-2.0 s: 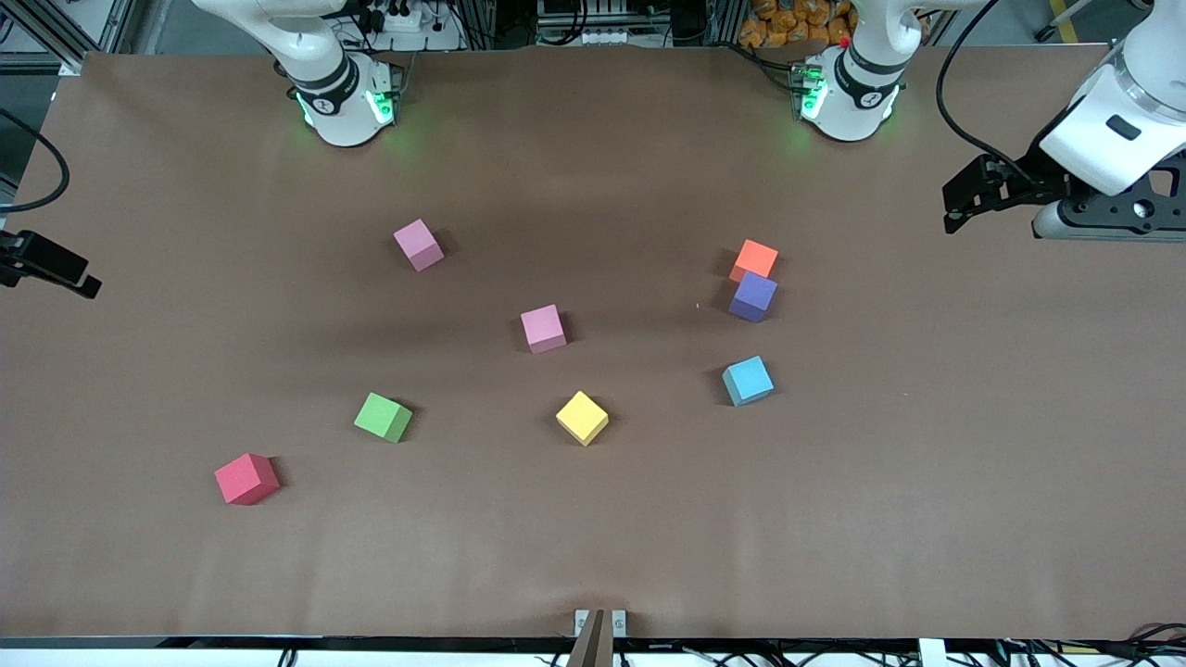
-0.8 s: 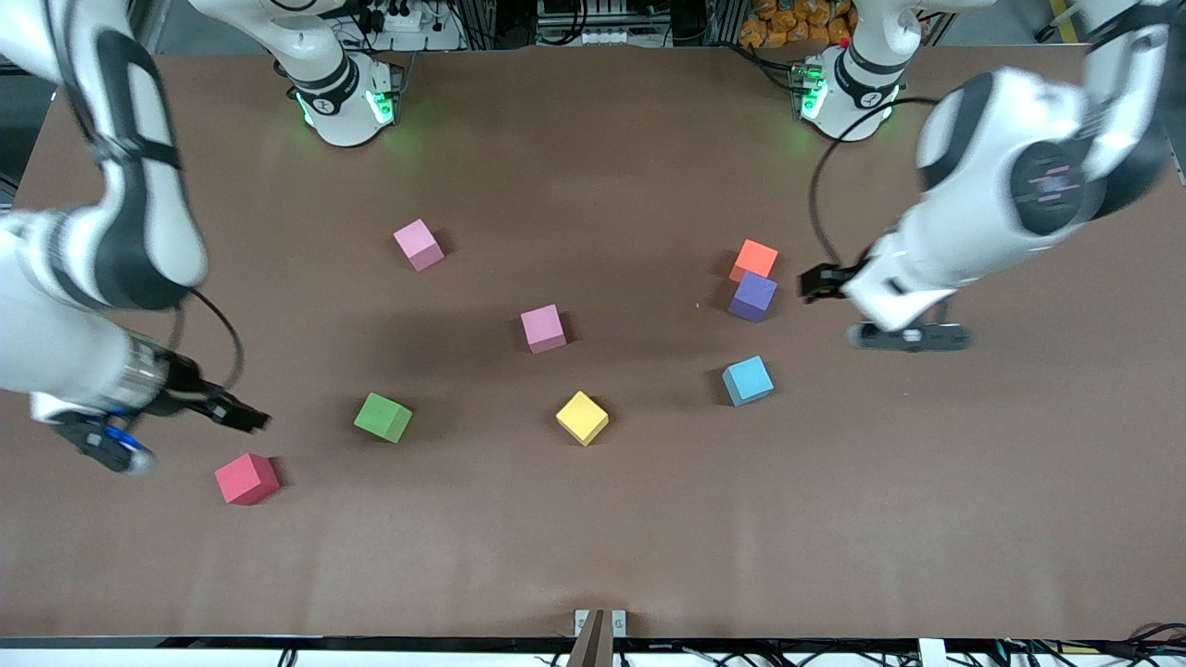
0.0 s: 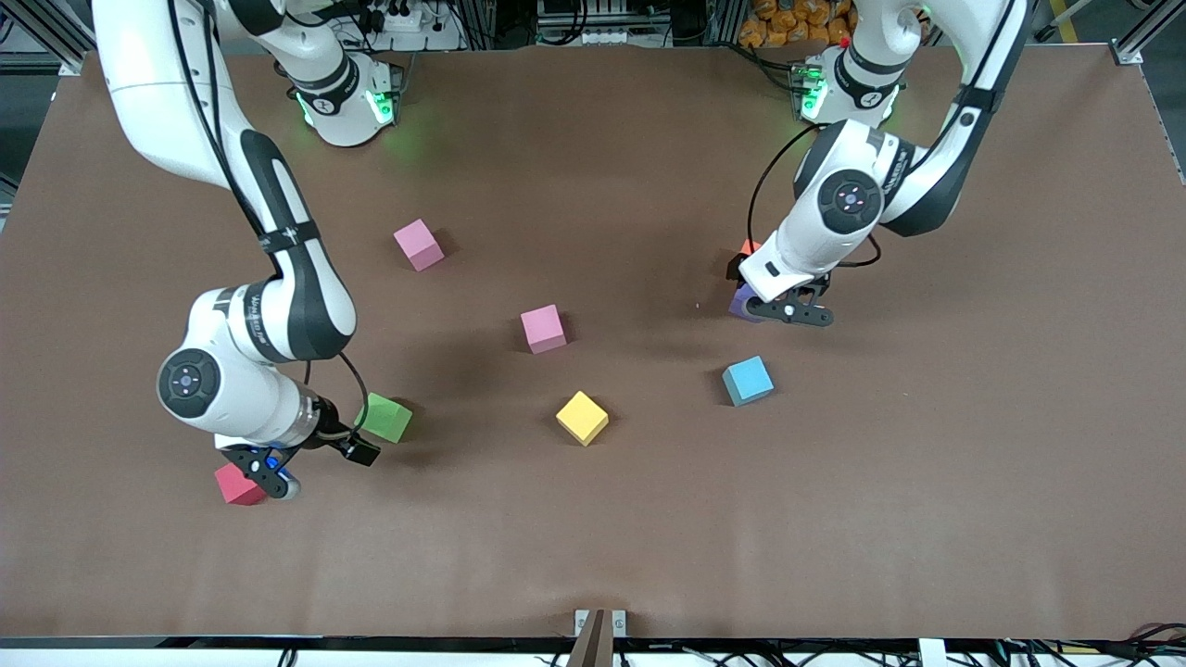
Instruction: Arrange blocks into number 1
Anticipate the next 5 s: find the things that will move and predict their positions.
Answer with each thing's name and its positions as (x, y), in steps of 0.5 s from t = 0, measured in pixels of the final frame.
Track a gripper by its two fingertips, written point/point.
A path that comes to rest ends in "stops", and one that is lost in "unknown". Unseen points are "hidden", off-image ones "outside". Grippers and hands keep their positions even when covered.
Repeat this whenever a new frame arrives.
green block: (384, 417) (384, 417) (384, 417) (384, 418) (381, 416) (394, 375) (472, 298) (521, 263) (527, 264) (536, 286) (539, 295)
purple block: (752, 296) hidden hidden hidden hidden hidden (765, 340) stops
robot's left gripper: (740, 286)/(791, 294) (733, 286)/(781, 295) (727, 285)/(774, 296) (728, 286)/(774, 298) (735, 292)/(764, 299) (747, 323)/(778, 324) (752, 333)/(782, 331) stops
robot's right gripper: (335, 422)/(373, 451) (345, 413)/(384, 441) (350, 409)/(390, 434) (368, 414)/(394, 430) (361, 422)/(385, 433) (366, 379)/(393, 386) (462, 295)/(489, 295) (507, 256)/(533, 256) (512, 259)/(538, 258) (518, 295)/(544, 294) (523, 313)/(549, 314)

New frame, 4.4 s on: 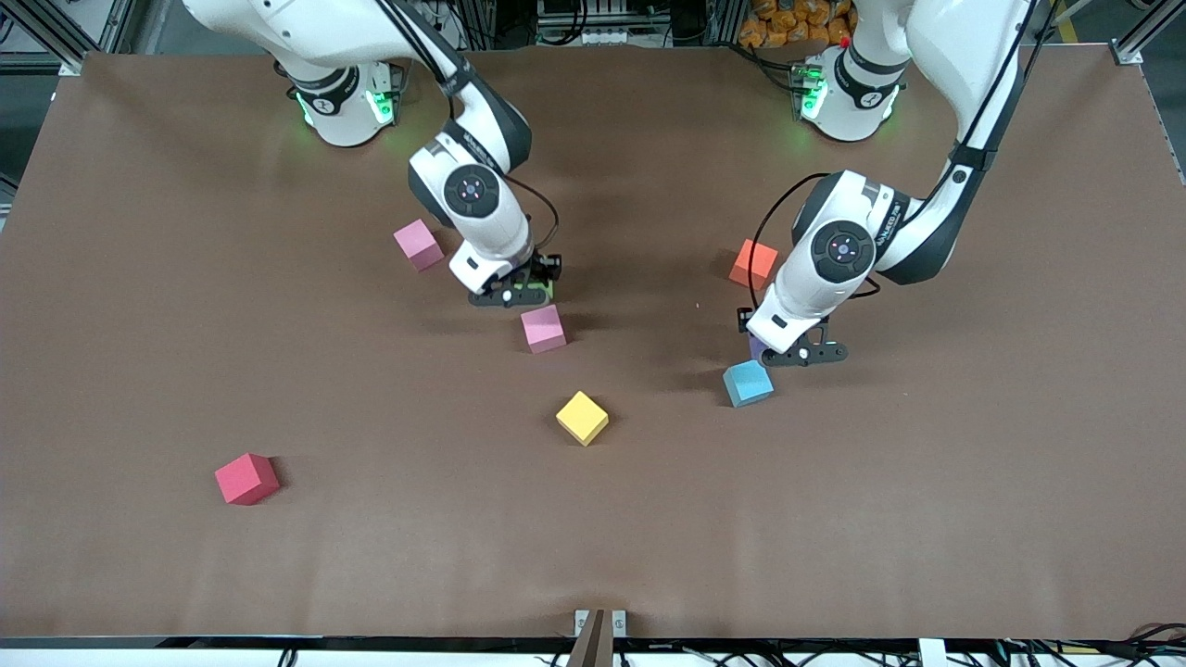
green block: (536, 283) (538, 293) (541, 302) stops
purple block: (769, 341) (768, 341) (766, 341) (765, 341) (765, 341) (765, 341) (712, 310) (653, 275) (593, 240) (565, 240) (553, 251)
robot's left gripper: (753, 332)/(783, 330) (752, 332)/(783, 330) (751, 332)/(781, 329) (749, 331)/(779, 328) (749, 331)/(779, 328) (749, 331)/(779, 329) (700, 313)/(731, 309) (627, 267)/(656, 261) (574, 228)/(602, 224) (553, 228)/(581, 226) (542, 244)/(569, 244)
robot's right gripper: (519, 284)/(544, 283) (522, 311)/(548, 311) (526, 314)/(551, 317) (516, 314)/(561, 318) (428, 333)/(481, 330) (303, 378)/(355, 382) (238, 444)/(296, 438) (196, 469)/(253, 456) (195, 488)/(252, 470) (203, 490)/(259, 472) (211, 489)/(265, 468)

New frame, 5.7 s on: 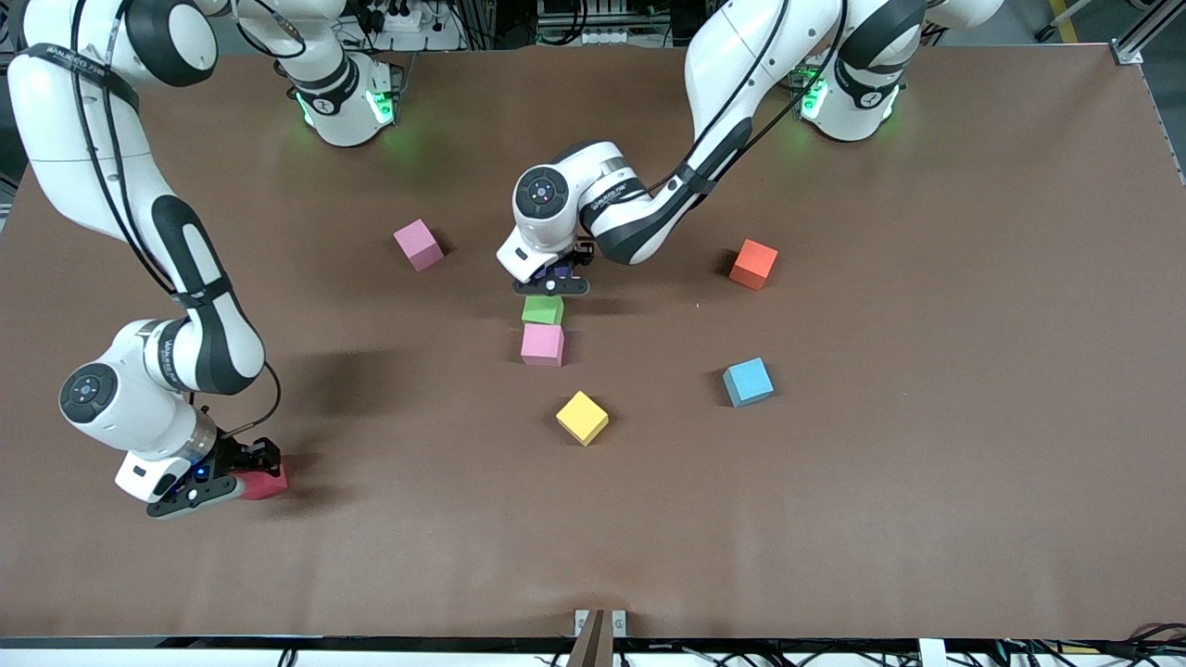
red block: (259, 478) (262, 479) (285, 477) (286, 455) (285, 421) (356, 367) (441, 310) (525, 253) (539, 233) hidden hidden
robot's left gripper: (540, 265)/(568, 265) (535, 269)/(563, 269) (535, 277)/(563, 277) (528, 278)/(573, 279) (523, 270)/(570, 271) (601, 344)/(652, 332) (713, 401)/(763, 382) (721, 393)/(769, 374) stops
robot's right gripper: (237, 485)/(275, 472) (242, 485)/(273, 476) (268, 482)/(299, 480) (270, 457)/(301, 461) (268, 421)/(299, 425) (291, 384)/(322, 390) (421, 313)/(452, 318) (507, 250)/(537, 253) (529, 217)/(558, 218) (535, 218)/(564, 220) (540, 243)/(568, 244)

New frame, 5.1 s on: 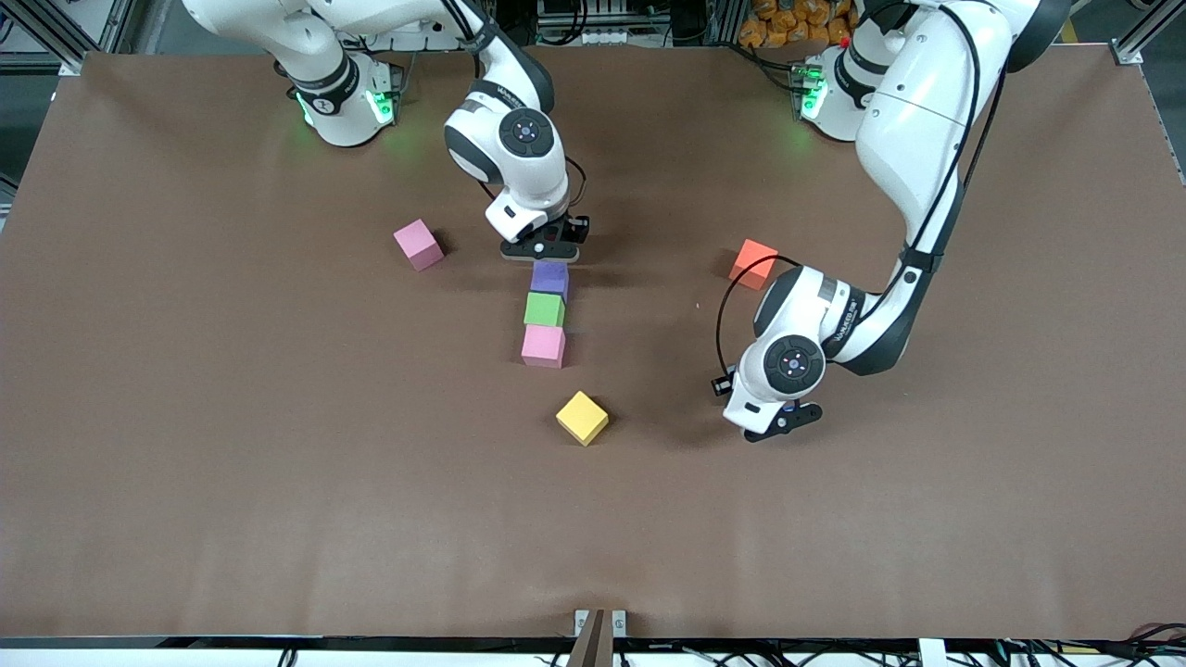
robot's left gripper: (728, 384)/(761, 372) (731, 386)/(759, 376) (729, 383)/(758, 373) (694, 339)/(724, 332) (614, 251)/(643, 244) (545, 167)/(573, 167) (548, 192)/(574, 191) (542, 217)/(568, 216) (538, 223)/(565, 223) (538, 228)/(569, 229) (537, 233)/(581, 233)
robot's right gripper: (539, 245)/(567, 246) (530, 254)/(563, 256) (509, 263)/(558, 266) (420, 292)/(474, 293) (330, 329)/(388, 332) (234, 337)/(298, 336) (154, 334)/(224, 340) (103, 320)/(175, 334) (80, 315)/(151, 323) (51, 292)/(123, 303) (55, 292)/(126, 302)

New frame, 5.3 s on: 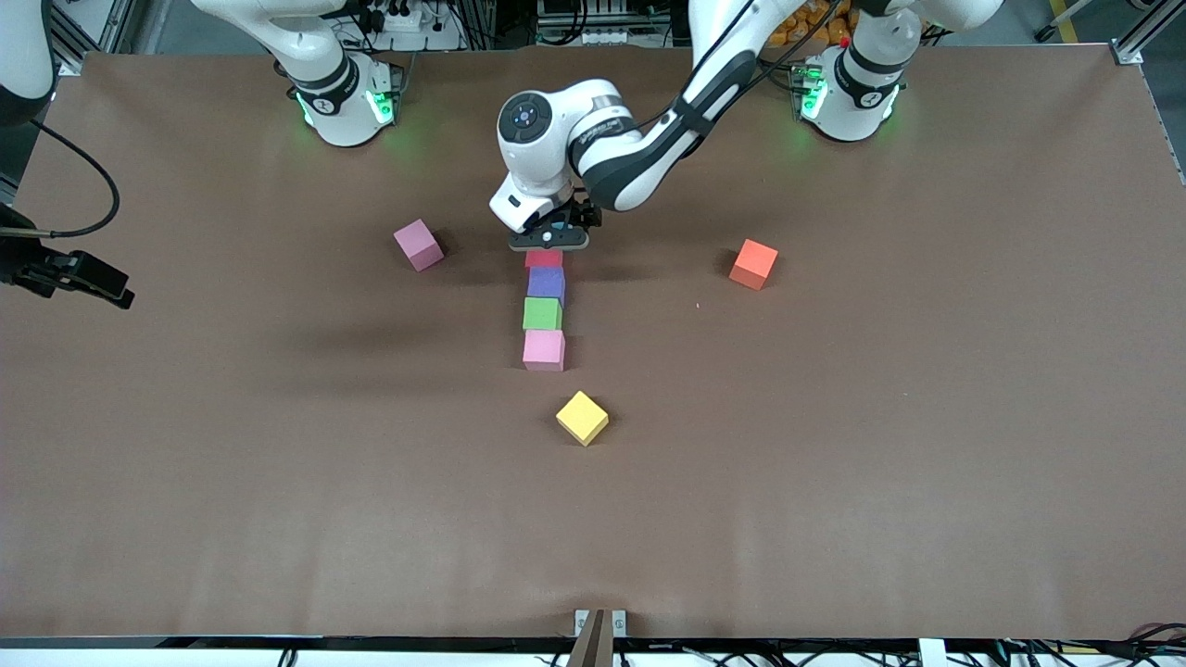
robot's left gripper: (536, 233)/(583, 231) (601, 293)/(655, 281) (757, 368)/(815, 350) (852, 371)/(914, 353) (923, 312)/(992, 297) (956, 256)/(1033, 252) (981, 212)/(1063, 216) (971, 214)/(1054, 219) stops
robot's right gripper: (57, 292)/(128, 302) (58, 290)/(129, 300) (48, 282)/(121, 292) (72, 279)/(146, 286) (79, 280)/(152, 286) (77, 269)/(151, 276) (82, 268)/(156, 274) stops

